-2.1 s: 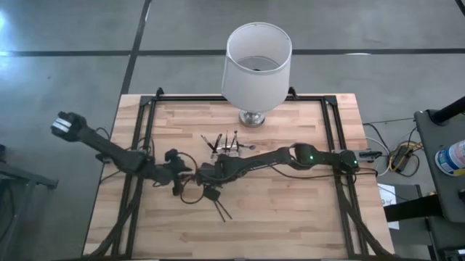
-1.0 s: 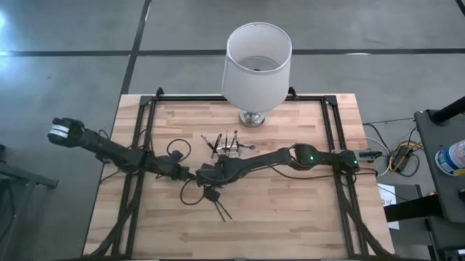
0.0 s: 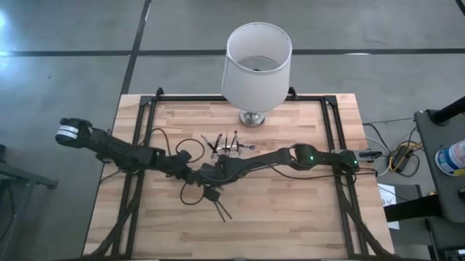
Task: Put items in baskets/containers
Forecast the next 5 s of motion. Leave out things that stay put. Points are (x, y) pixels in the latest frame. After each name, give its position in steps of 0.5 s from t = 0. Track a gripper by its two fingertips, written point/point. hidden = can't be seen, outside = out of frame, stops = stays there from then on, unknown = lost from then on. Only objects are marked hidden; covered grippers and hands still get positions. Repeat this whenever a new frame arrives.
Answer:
wide-head makeup brush: hidden hidden hidden (206, 179) (206, 179) (206, 179) (206, 179) (206, 179) (206, 179) (206, 178) (206, 164)
robot's left gripper: (196, 176)/(196, 176) (194, 177)/(194, 177) (195, 177)/(195, 177) (196, 178)/(196, 178) (195, 178)/(195, 178) (196, 178)/(196, 178) (197, 177)/(197, 177) (198, 178)/(198, 178) (196, 174)/(196, 174) (192, 166)/(192, 166) (185, 157)/(185, 157)
robot's right gripper: (213, 178)/(214, 178) (211, 175)/(211, 174) (205, 189)/(207, 182) (207, 187)/(209, 180) (214, 192)/(215, 186) (221, 190)/(221, 188) (221, 191)/(222, 189) (220, 190)/(220, 190) (219, 189)/(219, 188) (217, 185)/(217, 185) (215, 174)/(215, 174)

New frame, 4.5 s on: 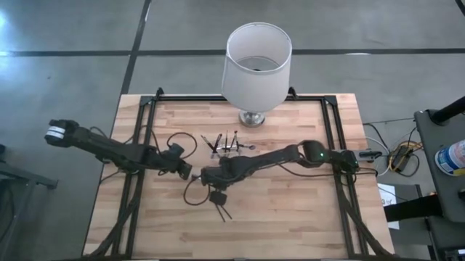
wide-head makeup brush: (206, 178) (206, 164) (206, 153) (206, 151) (205, 151) (205, 150) (204, 150) (203, 148) stops
robot's left gripper: (192, 166)/(192, 166) (185, 157)/(185, 157) (191, 151)/(191, 151) (193, 146)/(193, 146) (194, 148)/(194, 148) (195, 146)/(196, 146) (199, 146)/(199, 146) stops
robot's right gripper: (217, 185)/(217, 185) (215, 174)/(215, 174) (214, 161)/(214, 161) (212, 159)/(212, 159) (211, 158)/(212, 158) (210, 158)/(210, 158) (210, 158)/(210, 158) (208, 158)/(208, 158) (204, 154)/(204, 154) stops

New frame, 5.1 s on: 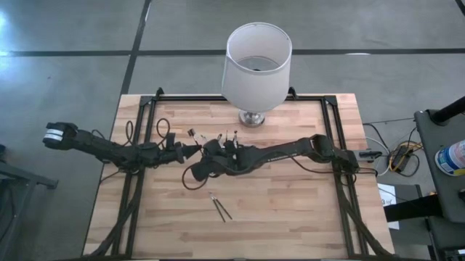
wide-head makeup brush: (201, 146) (200, 150) (199, 154) (201, 156) (203, 159) (204, 161) (204, 160) (206, 157) (219, 152) (246, 145) (251, 143)
robot's left gripper: (201, 146)/(201, 146) (202, 152)/(202, 152) (200, 153)/(200, 154) (200, 160)/(200, 160) (202, 162)/(202, 163) (203, 162)/(203, 162) (203, 161)/(202, 163) (204, 158)/(203, 161) (196, 156)/(195, 164) (186, 155)/(187, 162) (179, 146)/(179, 154)
robot's right gripper: (203, 155)/(204, 155) (199, 153)/(206, 148) (192, 153)/(198, 147) (191, 158)/(196, 153) (192, 155)/(197, 151) (194, 157)/(198, 153) (196, 155)/(197, 155) (198, 154)/(198, 153) (215, 143)/(216, 143) (250, 139)/(250, 139) (249, 133)/(249, 133)

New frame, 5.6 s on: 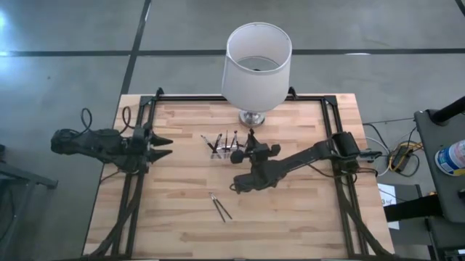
wide-head makeup brush: (251, 142) (248, 141) hidden (243, 151) stops
thin black makeup brush: (218, 208) (218, 208) (217, 207) (217, 207) (217, 207) (217, 207) (216, 207) (211, 206) (205, 200) stops
robot's left gripper: (176, 145)/(177, 153) (176, 145)/(177, 153) (176, 143)/(177, 151) (176, 146)/(177, 154) (182, 165)/(182, 170) (191, 175)/(191, 181) (203, 177)/(201, 185) (212, 186)/(210, 193) (211, 191)/(209, 197) stops
robot's right gripper: (249, 134)/(250, 134) (247, 135)/(248, 135) (239, 139)/(246, 137) (219, 171)/(225, 166) (219, 201)/(224, 196) (225, 216)/(230, 210) (229, 216)/(233, 210) (232, 214)/(236, 209) (231, 210)/(234, 205) (225, 196)/(227, 191) (217, 193)/(218, 188)

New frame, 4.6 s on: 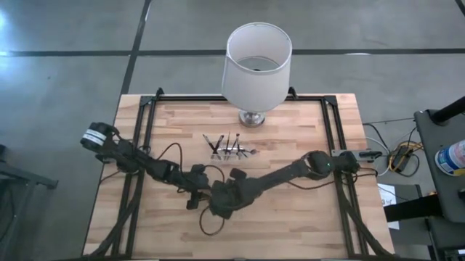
robot's left gripper: (210, 191)/(209, 198) (210, 191)/(209, 197) (209, 190)/(209, 197) (209, 190)/(209, 196) (209, 190)/(209, 196) (210, 190)/(209, 196) (210, 190)/(209, 196) (208, 189)/(208, 196) (197, 190)/(197, 197) (196, 196)/(196, 204) (195, 198)/(195, 203)

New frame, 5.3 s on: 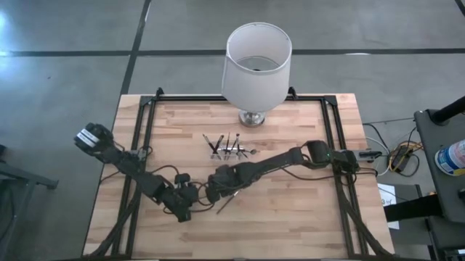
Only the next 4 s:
thin black makeup brush: (201, 199) (201, 197) (200, 173) (193, 167) (188, 160) (188, 154) (192, 149) (196, 145) (198, 144)
robot's left gripper: (197, 200)/(197, 201) (197, 198)/(197, 198) (197, 176)/(197, 176) (190, 175)/(190, 175) (185, 168)/(185, 169) (187, 165)/(187, 165) (190, 159)/(190, 159) (192, 156)/(191, 157) (194, 154)/(193, 155)
robot's right gripper: (222, 192)/(222, 192) (220, 188)/(221, 188) (231, 167)/(235, 166) (207, 169)/(214, 164) (196, 161)/(203, 155) (192, 154)/(199, 148) (190, 152)/(197, 146) (193, 141)/(200, 136) (194, 143)/(199, 138)

